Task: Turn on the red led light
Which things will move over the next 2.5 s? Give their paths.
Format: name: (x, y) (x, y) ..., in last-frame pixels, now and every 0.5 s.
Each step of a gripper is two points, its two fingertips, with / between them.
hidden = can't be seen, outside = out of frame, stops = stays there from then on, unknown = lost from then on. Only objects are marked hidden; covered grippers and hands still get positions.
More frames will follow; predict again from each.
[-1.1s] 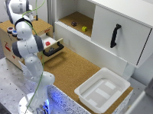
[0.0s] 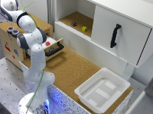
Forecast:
gripper: (12, 21)/(9, 22) (10, 24)/(10, 24) (11, 25)/(11, 25) (11, 22)/(11, 22) (16, 18)/(13, 18) (23, 19)/(15, 19)

